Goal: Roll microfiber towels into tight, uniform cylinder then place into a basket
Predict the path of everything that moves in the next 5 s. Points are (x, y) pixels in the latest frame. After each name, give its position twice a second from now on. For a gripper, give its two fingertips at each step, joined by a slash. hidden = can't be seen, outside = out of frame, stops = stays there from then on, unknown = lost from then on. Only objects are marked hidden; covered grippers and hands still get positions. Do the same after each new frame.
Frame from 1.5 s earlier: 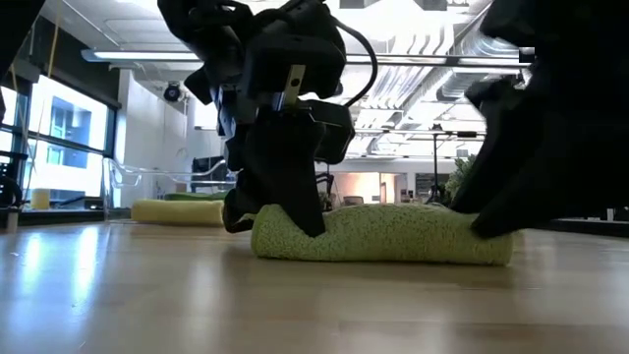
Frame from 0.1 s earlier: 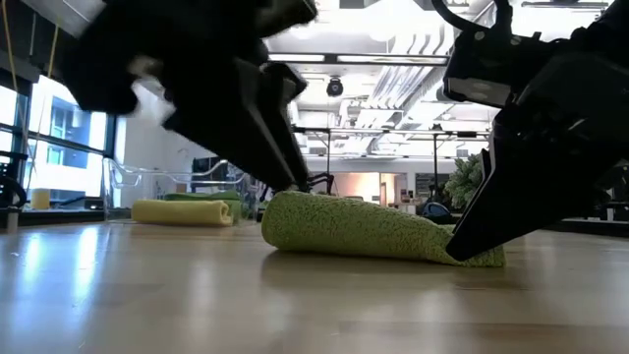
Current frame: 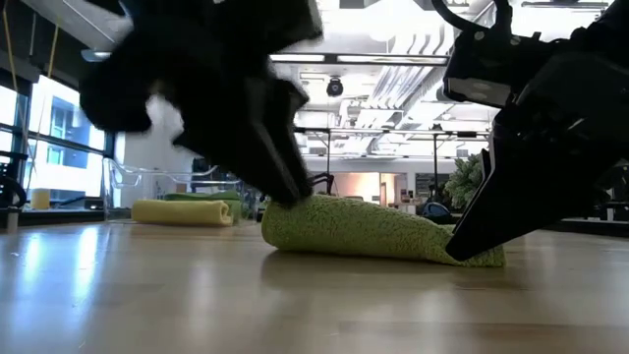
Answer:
light green microfiber towel: (375, 230) (387, 231) (399, 231) (398, 235) (391, 238) (393, 236) (385, 238) (377, 230) (366, 232) (360, 235) (356, 234)
left gripper: (293, 206)/(310, 196) (307, 221)/(305, 209) (321, 235)/(301, 222) (328, 236)/(302, 224) (324, 238)/(300, 227) (319, 239)/(297, 227) (318, 240)/(297, 228) (280, 187)/(286, 183) (316, 204)/(327, 191) (328, 224)/(341, 208) (326, 232)/(328, 217)
right gripper: (452, 257)/(455, 236) (468, 210)/(466, 196) (484, 163)/(477, 156) (477, 225)/(457, 204) (466, 251)/(451, 229) (484, 215)/(460, 198) (469, 256)/(459, 231) (451, 248)/(461, 230) (446, 247)/(474, 229) (441, 246)/(474, 228) (445, 207)/(455, 195)

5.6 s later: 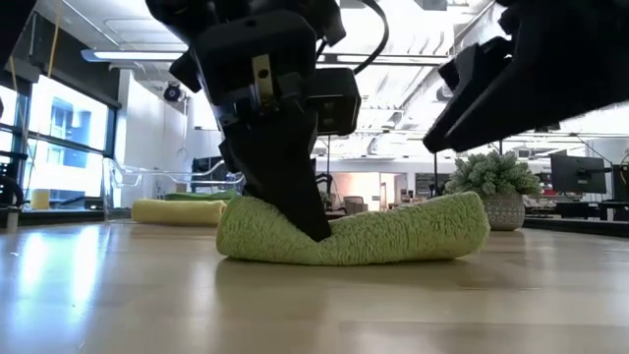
light green microfiber towel: (352, 232) (337, 233) (324, 234) (319, 235) (321, 236) (332, 232) (319, 214) (306, 149) (276, 109) (224, 140) (194, 163)
left gripper: (323, 240)/(307, 226) (300, 223)/(302, 212) (287, 195)/(301, 190) (299, 191)/(311, 186) (322, 249)/(327, 229) (336, 253)/(332, 235) (326, 215)/(321, 201) (313, 146)/(307, 136) (282, 108)/(275, 100) (231, 142)/(225, 135) (201, 165)/(195, 159)
right gripper: (453, 148)/(427, 147) (413, 209)/(413, 198) (383, 243)/(423, 228) (375, 238)/(450, 227) (373, 237)/(450, 227) (465, 163)/(474, 157) outside outside (511, 74)/(542, 83) (507, 116)/(525, 118) (505, 141)/(514, 139)

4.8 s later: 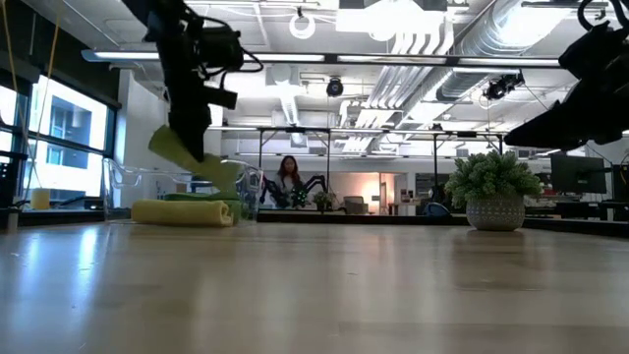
light green microfiber towel: (194, 159) (195, 167) (196, 176) (198, 184) (200, 192) (202, 199) (203, 206) stops
left gripper: (200, 162)/(195, 156) (201, 170)/(195, 164) (201, 177)/(195, 171) (201, 185)/(196, 179) (206, 148)/(192, 143) (210, 111)/(189, 107) (205, 70)/(185, 62) (191, 54)/(183, 36) (191, 75)/(184, 56) (189, 95)/(184, 75) (188, 94)/(183, 74)
right gripper: (505, 141)/(514, 139) (504, 141)/(513, 139) (503, 142)/(512, 139) (502, 143)/(511, 140) (507, 145)/(516, 141) (513, 147)/(522, 143) stops

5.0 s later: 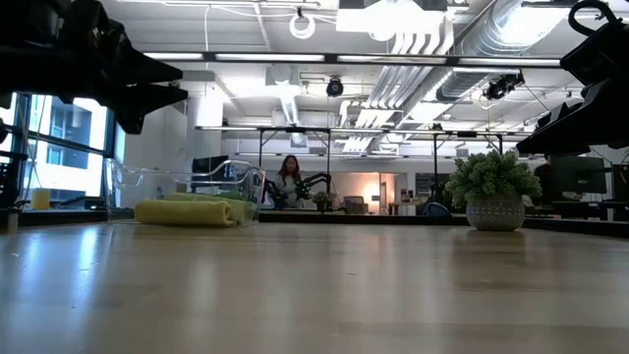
left gripper: (188, 94)/(183, 74) (180, 74)/(173, 52) (172, 54)/(164, 31) (166, 38)/(156, 13) (166, 38)/(156, 13) (166, 38)/(156, 13) (166, 38)/(156, 13) (166, 38)/(156, 13) (166, 38)/(156, 13) (166, 45)/(160, 21) (167, 55)/(166, 35)
right gripper: (517, 148)/(526, 145) (518, 117)/(528, 107) (518, 85)/(531, 69) (519, 55)/(533, 34) (503, 73)/(508, 57) (488, 96)/(488, 88) (498, 102)/(507, 112) (506, 107)/(516, 115) stops

